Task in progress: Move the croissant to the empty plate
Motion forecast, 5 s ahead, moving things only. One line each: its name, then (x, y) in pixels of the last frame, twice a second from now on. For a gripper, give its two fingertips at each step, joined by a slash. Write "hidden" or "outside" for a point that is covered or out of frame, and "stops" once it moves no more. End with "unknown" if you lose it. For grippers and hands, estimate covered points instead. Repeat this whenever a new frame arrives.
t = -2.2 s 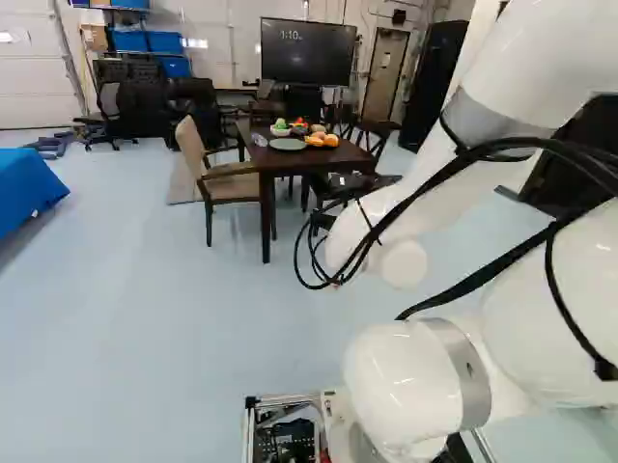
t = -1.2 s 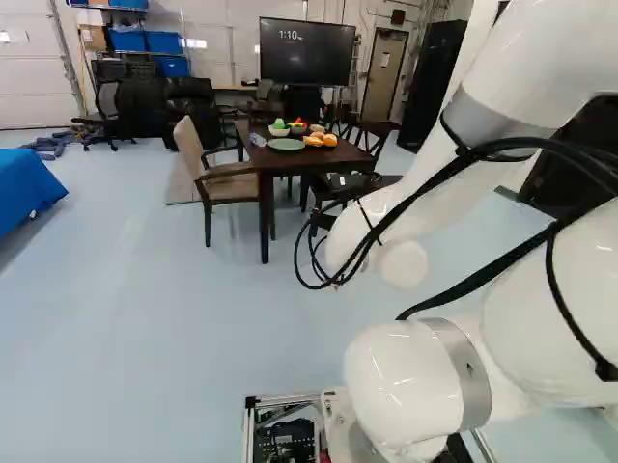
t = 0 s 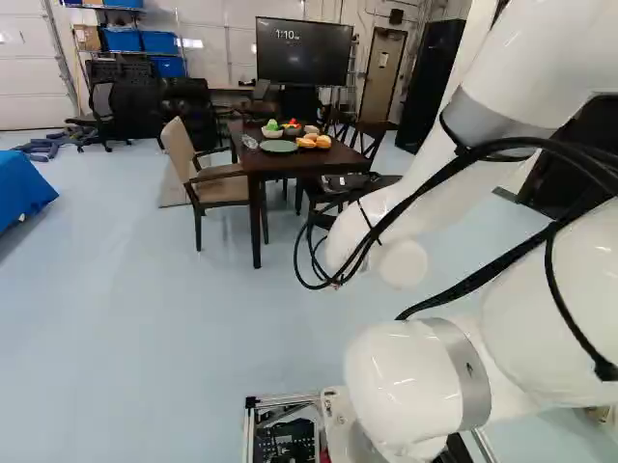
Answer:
golden croissant: (323, 144) (320, 145) (317, 146) (315, 148) (313, 150) (310, 152) (306, 154) (304, 156) (301, 159) (307, 161) (319, 164)

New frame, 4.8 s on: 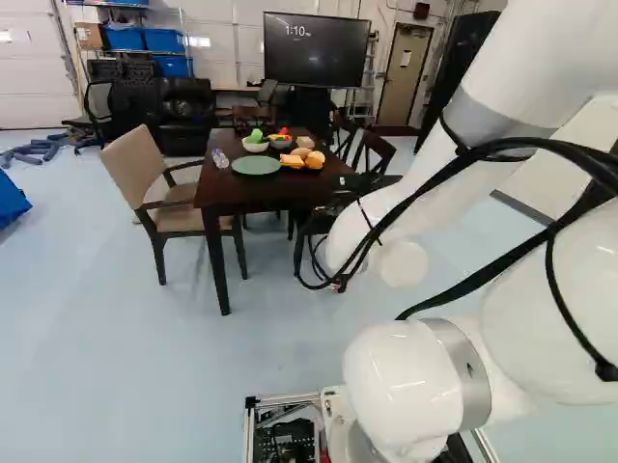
golden croissant: (314, 163) (326, 166) (328, 170) (326, 173) (325, 176) stops
robot's right gripper: (319, 213)/(361, 212) (319, 213)/(361, 212) (319, 213)/(361, 212) (319, 213)/(361, 212) (319, 213)/(361, 212) (319, 213)/(361, 212) (319, 213)/(361, 212) (321, 198)/(361, 198) (322, 180)/(361, 181) (320, 164)/(358, 166) (319, 158)/(355, 159)

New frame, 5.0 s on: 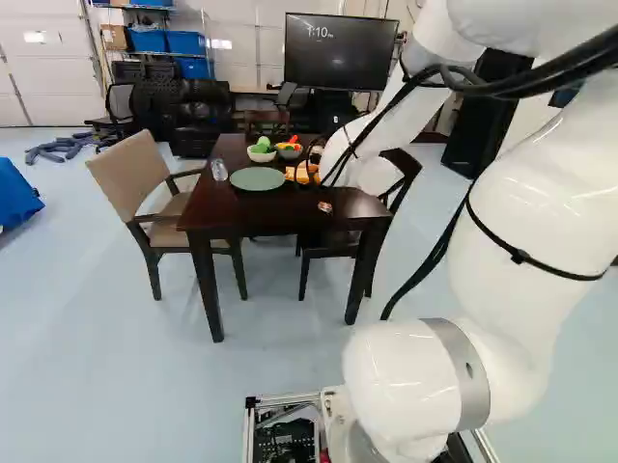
robot's right gripper: (319, 158)/(355, 159) (318, 154)/(353, 156) (318, 152)/(352, 154) (317, 154)/(350, 156) (315, 162)/(346, 163) (314, 169)/(344, 170) stops

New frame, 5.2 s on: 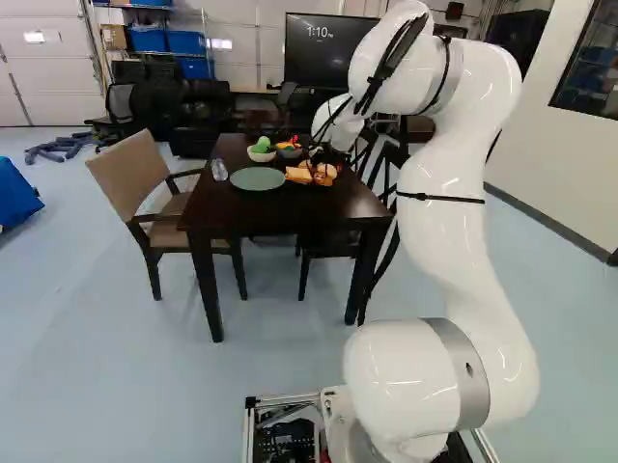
golden croissant: (323, 178) (323, 178) (323, 178) (323, 178) (323, 178) (324, 178) (325, 176) (326, 173) (326, 169) (318, 162) (308, 153)
robot's right gripper: (317, 169)/(339, 170) (315, 170)/(337, 171) (314, 172)/(337, 173) (314, 174)/(336, 175) (314, 175)/(336, 176) (317, 176)/(333, 176) (317, 176)/(332, 177) (317, 173)/(333, 174) (318, 165)/(334, 166) (312, 157)/(328, 158) (301, 149)/(318, 149)

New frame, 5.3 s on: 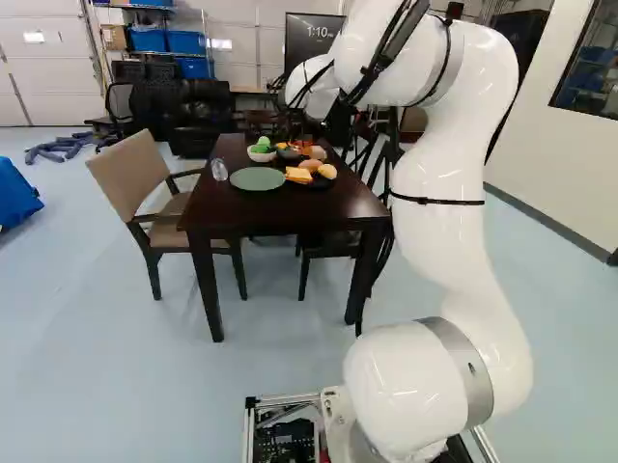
golden croissant: (302, 148) (290, 148) (278, 149) (267, 155) (263, 163) (263, 172) (263, 178) stops
robot's right gripper: (294, 145)/(311, 145) (282, 145)/(299, 144) (269, 146)/(286, 145) (257, 154)/(274, 153) (254, 162)/(271, 161) (255, 170)/(271, 169) (255, 175)/(271, 174) (249, 174)/(278, 171) (248, 171)/(279, 168) (252, 167)/(284, 164) (260, 162)/(293, 159)

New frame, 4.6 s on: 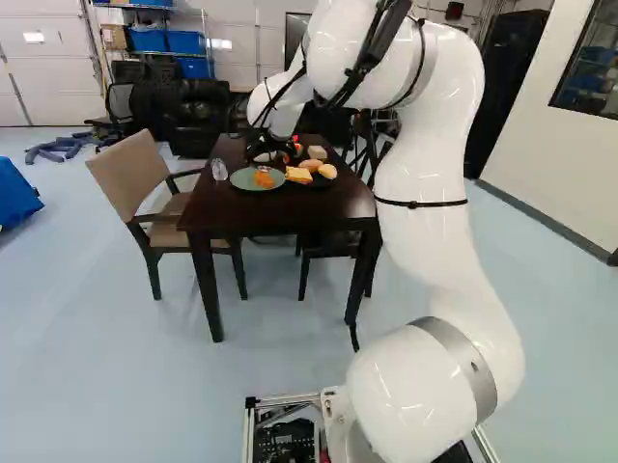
robot's right gripper: (253, 166)/(285, 163) (262, 162)/(296, 160) (273, 166)/(307, 164) (284, 170)/(319, 169) (292, 176)/(329, 174) (296, 182)/(335, 181) (296, 183)/(335, 181) (297, 184)/(336, 183) (299, 187)/(338, 186) (303, 192)/(341, 191) (308, 199)/(347, 198)

